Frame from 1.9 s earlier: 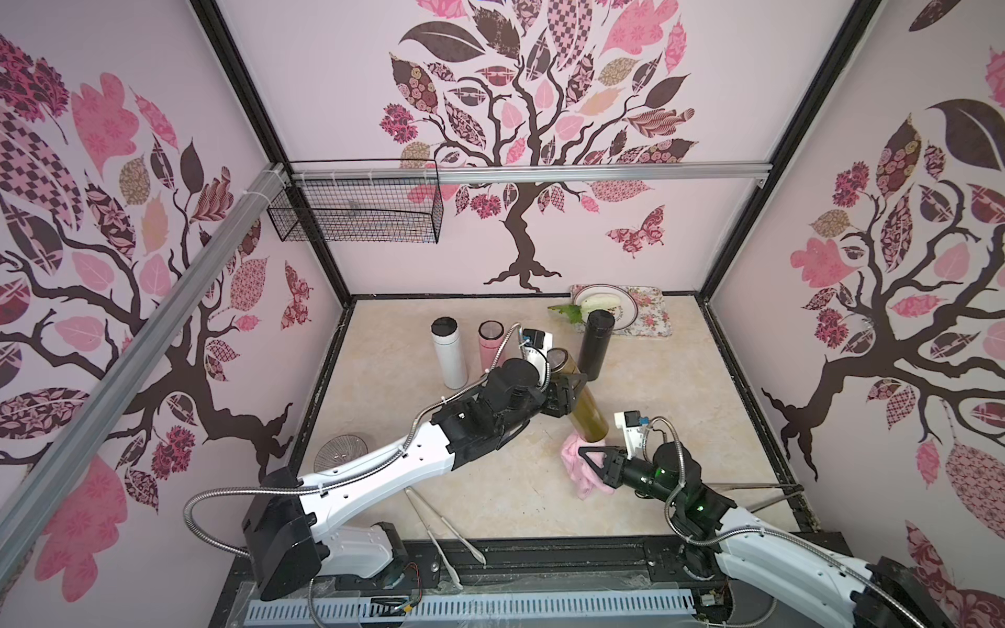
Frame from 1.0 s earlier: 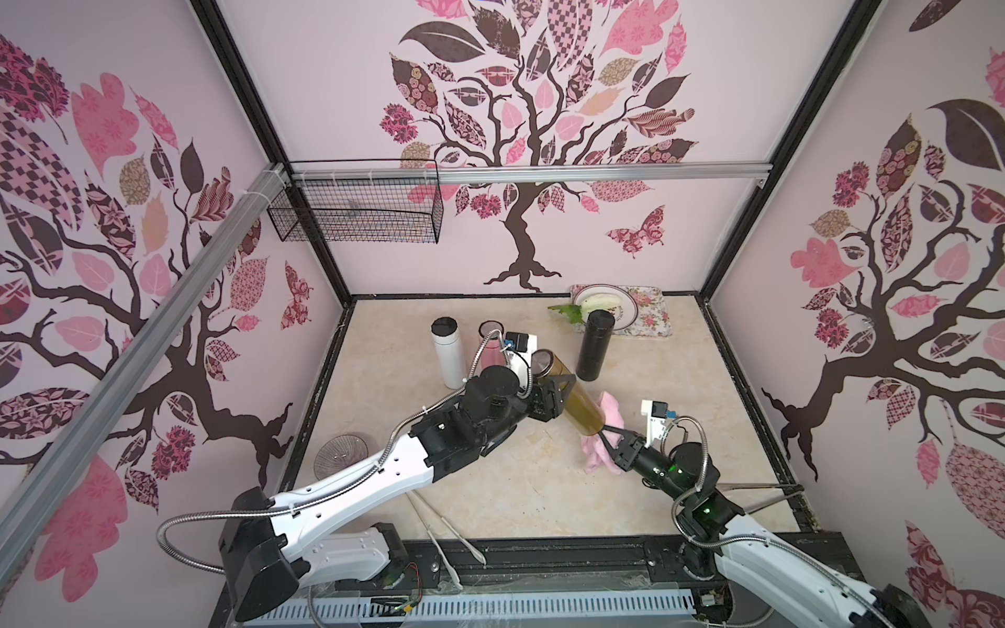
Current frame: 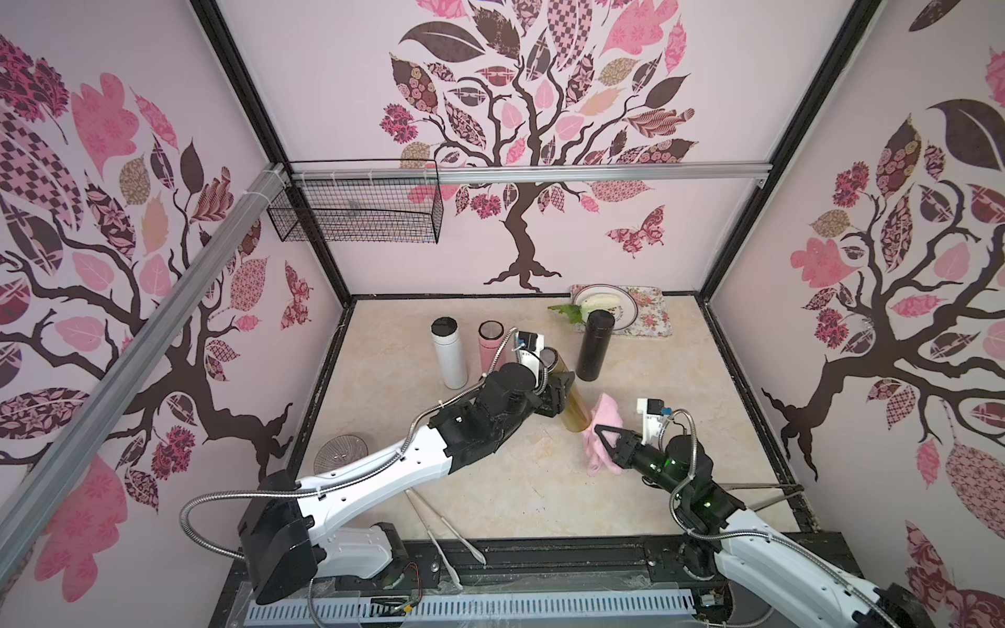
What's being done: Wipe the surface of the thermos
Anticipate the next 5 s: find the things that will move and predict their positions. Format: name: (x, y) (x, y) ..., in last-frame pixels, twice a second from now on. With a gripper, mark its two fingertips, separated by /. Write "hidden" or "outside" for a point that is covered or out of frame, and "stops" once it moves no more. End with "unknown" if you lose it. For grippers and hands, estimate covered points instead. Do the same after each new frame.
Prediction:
gold thermos: (567, 394) (562, 378) (557, 361) stops
pink cloth: (605, 433) (616, 417) (628, 400) (625, 405) (621, 409) (620, 410) (616, 418) (601, 429) (597, 425) (594, 427) (587, 431)
left gripper: (553, 392)/(573, 375) (552, 370)/(574, 362) (551, 347)/(575, 349) (552, 344)/(575, 345) (552, 344)/(577, 346) (548, 338)/(578, 341) (534, 349)/(559, 349) (485, 382)/(515, 380) (487, 388)/(521, 386) (484, 397)/(513, 399) (489, 393)/(519, 395)
right gripper: (597, 424)/(595, 429) (610, 408)/(608, 413) (623, 392)/(620, 397) (620, 398)/(617, 402) (617, 401)/(613, 406) (616, 402)/(612, 407) (611, 408)/(608, 413) (595, 419)/(594, 424) (590, 414)/(589, 419) (587, 418)/(587, 422) (581, 421)/(581, 427)

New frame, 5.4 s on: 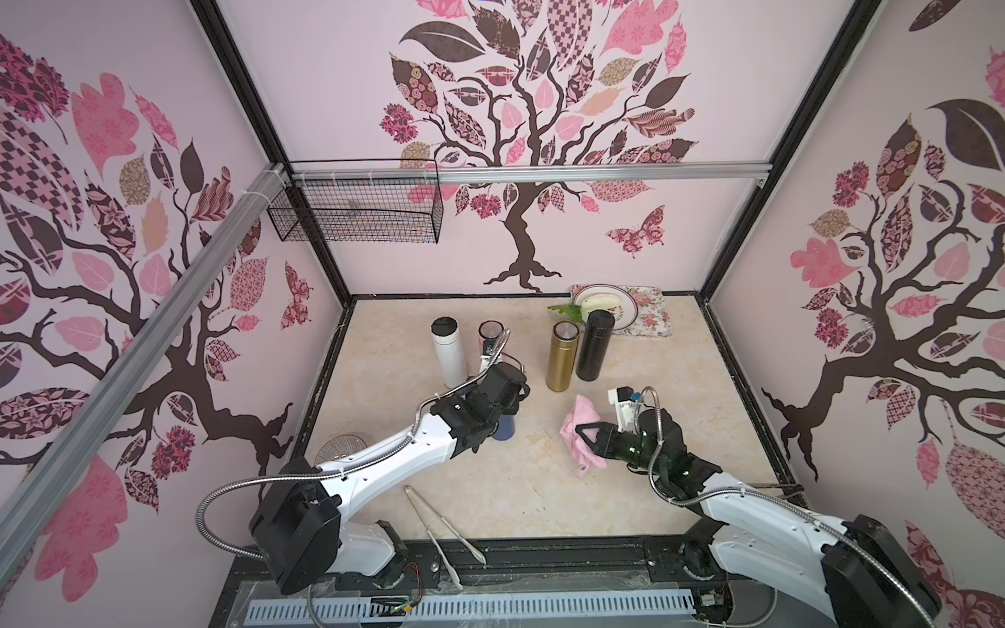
blue thermos: (502, 407) (513, 413) hidden hidden hidden hidden (519, 429) stops
pink cloth: (583, 433) (534, 452) (525, 447) (530, 451) (538, 448) (544, 442) (549, 447) (545, 440) (549, 438) (553, 436) (540, 458)
left gripper: (493, 389)/(523, 392) (498, 396)/(526, 394) (498, 397)/(526, 394) (500, 400)/(529, 397) (503, 405)/(532, 404) (505, 409)/(533, 413) stops
right gripper: (576, 424)/(576, 430) (525, 443)/(525, 449) (516, 436)/(516, 442) (521, 439)/(521, 446) (528, 438)/(528, 444) (533, 430)/(533, 436) (540, 432)/(540, 438) (538, 426)/(538, 432) (539, 426)/(539, 433) (541, 427)/(541, 433) (530, 449)/(530, 455)

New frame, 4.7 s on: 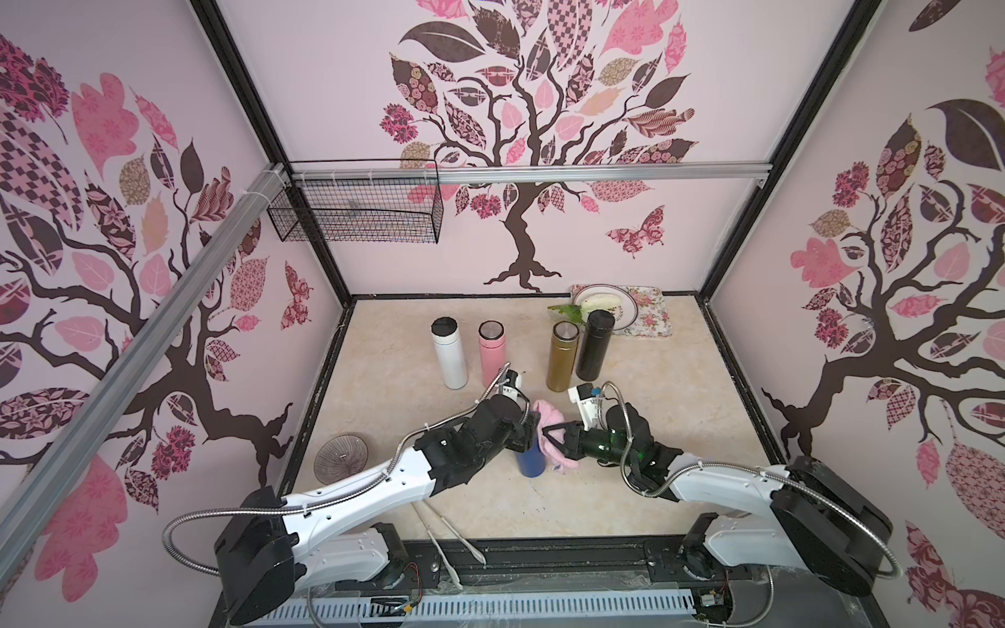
blue thermos: (526, 440) (523, 429) (523, 429) (528, 425) (532, 418) (531, 418) hidden hidden (526, 430) hidden hidden
pink cloth: (554, 435) (531, 474) (515, 469) (518, 468) (523, 452) (526, 452) (530, 455) (534, 458) (548, 471) (546, 450) (560, 445)
left gripper: (510, 416)/(537, 422) (502, 413)/(529, 413) (501, 411)/(528, 410) (509, 410)/(535, 407) (512, 407)/(539, 402) (512, 407)/(539, 402) (511, 407)/(538, 404) (509, 407)/(536, 406) (513, 411)/(541, 414) (520, 411)/(546, 418) (531, 416)/(555, 426)
right gripper: (542, 427)/(542, 433) (523, 463)/(523, 469) (507, 460)/(507, 466) (510, 457)/(510, 463) (515, 438)/(515, 444) (519, 439)/(519, 446) (524, 442)/(524, 449) (529, 444)/(529, 450) (542, 457)/(542, 463) (537, 435)/(537, 441) (551, 431)/(551, 437)

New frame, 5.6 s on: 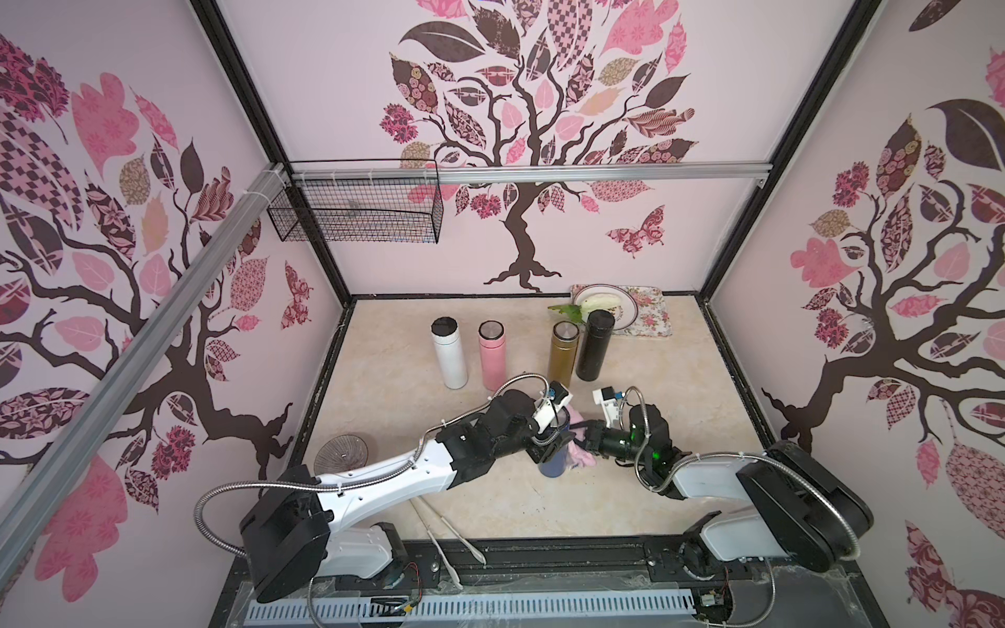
blue thermos: (551, 441) (552, 440) (551, 435) hidden (539, 425) hidden hidden hidden hidden (551, 446) (551, 446)
pink cloth: (578, 438) (581, 450) (581, 449) (534, 465) (553, 469) (553, 466) (553, 463) (553, 460) (564, 453) (575, 446) (579, 446)
left gripper: (545, 421)/(567, 436) (544, 420)/(568, 434) (540, 416)/(565, 425) (529, 411)/(556, 413) (528, 410)/(556, 410) (534, 409)/(562, 412) (541, 408)/(567, 415) (548, 407)/(573, 418) (548, 415)/(572, 429) (548, 424)/(572, 441) (548, 427)/(572, 446)
right gripper: (568, 425)/(568, 432) (570, 438)/(570, 444) (572, 438)/(572, 444) (526, 443)/(526, 449) (550, 455)/(550, 462) (548, 450)/(548, 456) (546, 444)/(546, 450) (545, 438)/(545, 444) (555, 433)/(555, 439) (565, 428)/(565, 434) (570, 429)/(570, 436)

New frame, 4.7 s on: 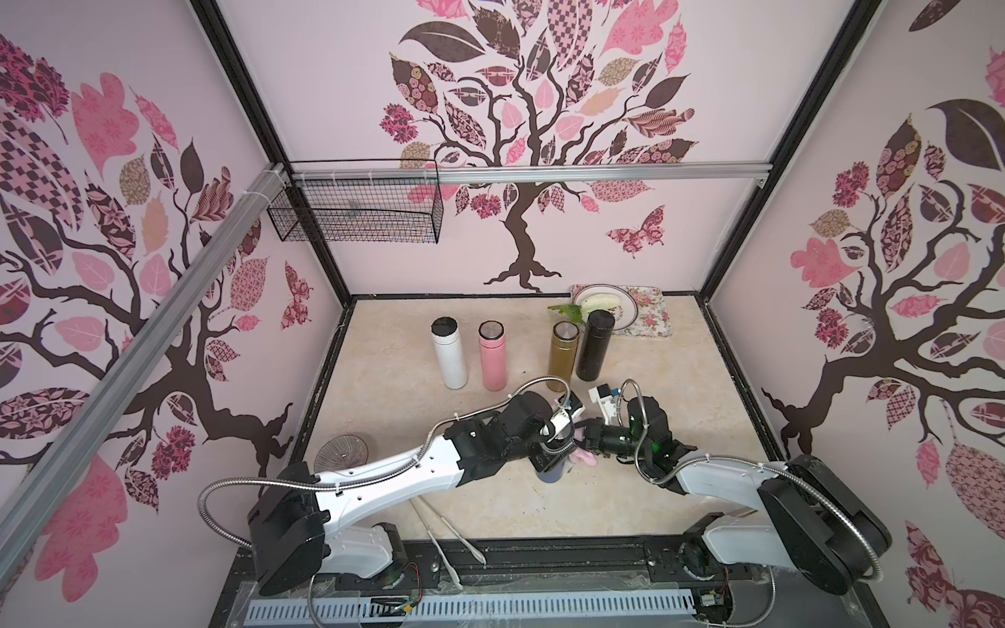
blue thermos: (551, 446) (552, 446) (553, 447) (554, 445) (556, 436) hidden hidden hidden (550, 425) (549, 433) (544, 439)
pink cloth: (579, 443) (579, 450) (579, 460) (583, 441) (573, 445) (561, 451) (557, 451) (550, 453) (531, 458) (561, 448) (574, 421)
left gripper: (548, 427)/(572, 446) (548, 428)/(572, 446) (548, 430)/(572, 447) (547, 428)/(571, 445) (545, 420)/(570, 429) (546, 411)/(573, 414) (541, 410)/(568, 411) (538, 408)/(564, 408) (540, 408)/(567, 408) (539, 414)/(565, 419) (537, 421)/(561, 434)
right gripper: (568, 425)/(568, 432) (571, 434)/(571, 440) (572, 446)/(572, 452) (572, 430)/(572, 436) (563, 438)/(563, 444) (553, 440)/(551, 446) (551, 440)/(549, 447) (546, 442)/(545, 448) (529, 444)/(528, 451) (558, 439)/(556, 445) (567, 414)/(565, 421)

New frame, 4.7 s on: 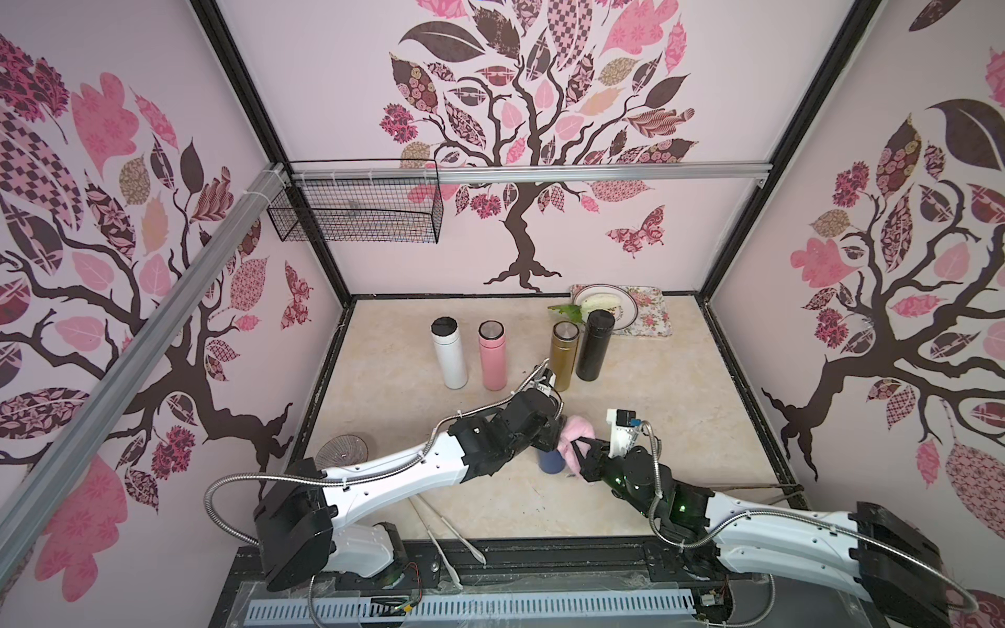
pink cloth: (576, 443) (573, 407) (548, 398) (561, 418) (574, 434) (571, 428) (579, 420) (583, 396) (579, 394) (572, 399) (584, 428)
left gripper: (537, 418)/(562, 425) (537, 424)/(561, 440) (529, 425)/(552, 441) (532, 430)/(555, 446) (537, 432)/(561, 449) (539, 430)/(562, 446) (543, 428)/(566, 445) (545, 426)/(569, 442) (545, 425)/(569, 441) (545, 425)/(569, 441) (525, 415)/(551, 424)
right gripper: (573, 438)/(570, 444) (564, 399)/(562, 405) (538, 393)/(537, 399) (545, 412)/(545, 418) (557, 426)/(557, 432) (556, 420)/(556, 426) (565, 411)/(565, 417) (577, 385)/(576, 391) (574, 386)/(573, 392) (568, 393)/(567, 399) (577, 422)/(576, 428)

